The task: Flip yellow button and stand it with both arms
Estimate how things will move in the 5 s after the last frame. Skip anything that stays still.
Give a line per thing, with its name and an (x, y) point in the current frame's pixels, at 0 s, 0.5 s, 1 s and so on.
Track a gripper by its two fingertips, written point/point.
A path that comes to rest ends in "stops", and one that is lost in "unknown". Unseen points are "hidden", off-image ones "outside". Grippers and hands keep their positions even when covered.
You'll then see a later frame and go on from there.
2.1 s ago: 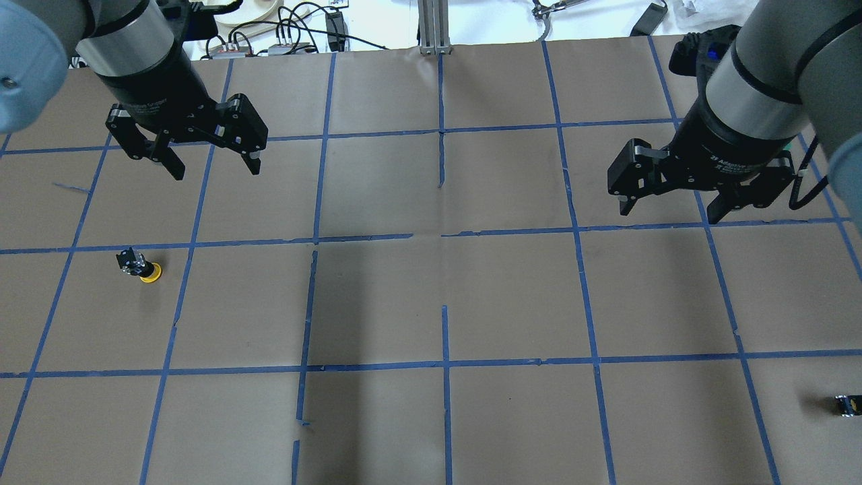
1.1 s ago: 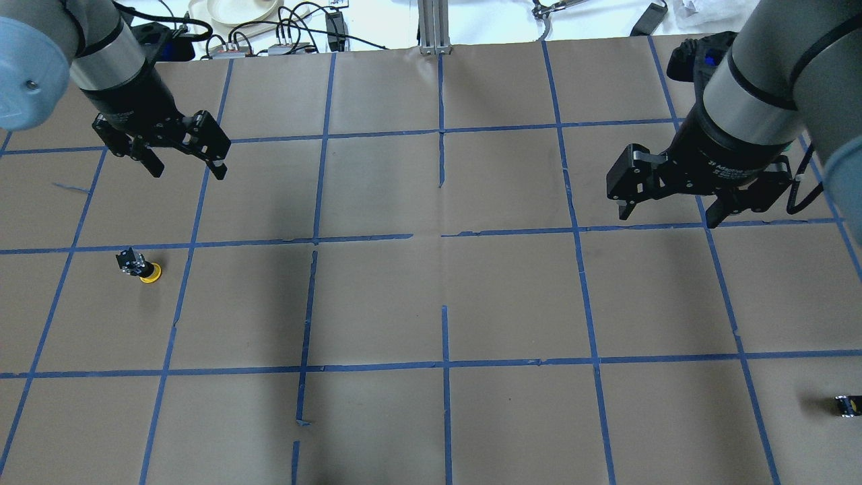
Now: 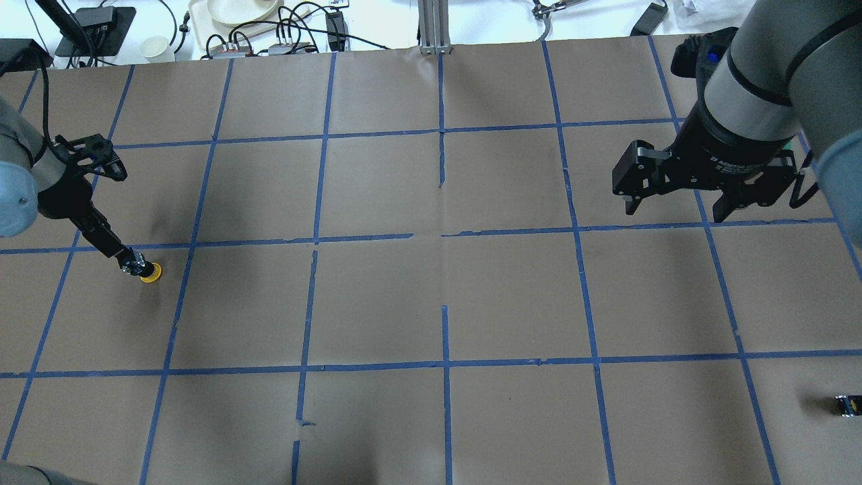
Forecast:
yellow push button with black body: (139, 265) (139, 265) (139, 265) (139, 265) (160, 254) (196, 237) (277, 190) (387, 123) (431, 103) (454, 96) (461, 94)
robot's left gripper: (99, 222)/(124, 252) (114, 240)/(133, 273) (119, 248)/(135, 279) (122, 249)/(136, 275) (139, 240)/(147, 255) (195, 227)/(204, 235) (288, 190)/(295, 184) (379, 133)/(381, 112) (438, 115)/(438, 89) (450, 113)/(450, 87) (450, 113)/(450, 87)
robot's right gripper: (634, 211)/(715, 218) (633, 211)/(714, 218) (619, 218)/(699, 226) (619, 218)/(700, 227) (622, 218)/(704, 227) (606, 209)/(685, 229) (559, 167)/(618, 220) (535, 125)/(578, 193) (510, 76)/(540, 157) (498, 33)/(517, 123) (491, 56)/(507, 142)

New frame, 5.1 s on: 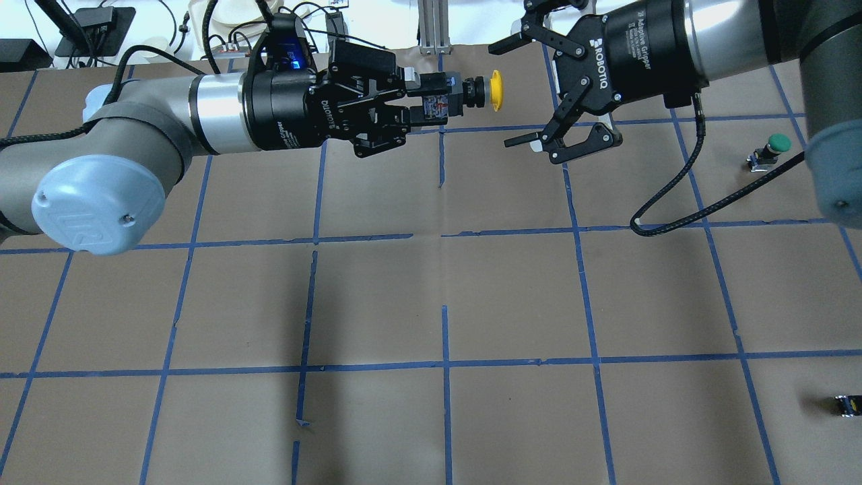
yellow push button with black body: (461, 94) (461, 97) (459, 96) (456, 94) (506, 108) (578, 133) (670, 204) (731, 233) (785, 243) (822, 254) (828, 257)
robot's left gripper: (450, 113)/(450, 87) (450, 115)/(450, 89) (450, 114)/(450, 88) (443, 124)/(443, 74) (433, 139)/(438, 81) (367, 183)/(400, 152) (268, 177)/(319, 170) (219, 167)/(278, 174) (209, 153)/(271, 157) (212, 153)/(274, 152) (221, 151)/(282, 149)
robot's right gripper: (490, 59)/(506, 144) (485, 69)/(498, 143) (480, 88)/(487, 126) (473, 83)/(480, 122) (506, 78)/(513, 116) (588, 111)/(605, 138) (669, 177)/(692, 185) (742, 216)/(761, 212) (791, 230)/(803, 216) (831, 248)/(836, 228) (839, 257)/(841, 235)

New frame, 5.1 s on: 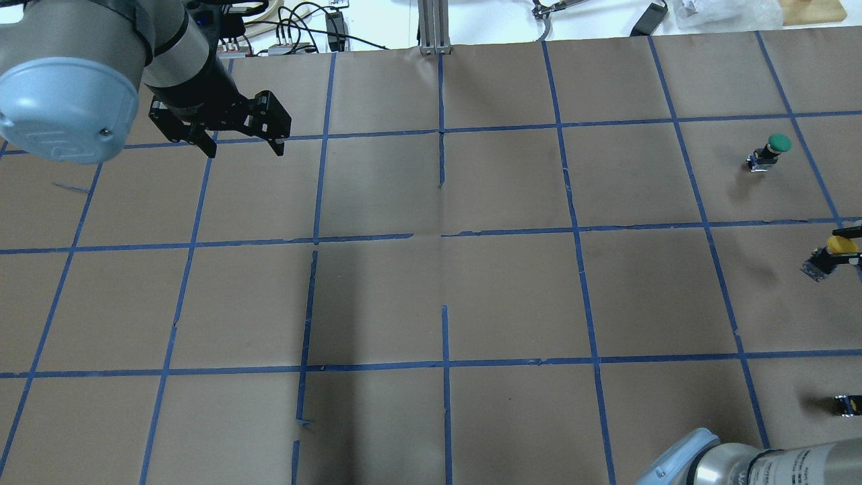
yellow push button with black body: (828, 257) (817, 258) stops
robot's left gripper: (221, 151)/(282, 148) (222, 150)/(283, 147) (222, 149)/(283, 146) (222, 148)/(283, 145) (219, 147)/(281, 145) (221, 147)/(282, 144) (222, 148)/(283, 145) (213, 162)/(277, 154) (192, 159)/(261, 152) (193, 151)/(262, 145) (189, 147)/(259, 143)
robot's right gripper: (838, 258)/(839, 235) (824, 257)/(825, 234) (820, 261)/(821, 234) (831, 267)/(838, 219) (844, 240)/outside (814, 216)/outside (767, 176)/(834, 193) (683, 178)/(757, 196) (626, 207)/(704, 215) (617, 198)/(695, 208) (627, 175)/(708, 183)

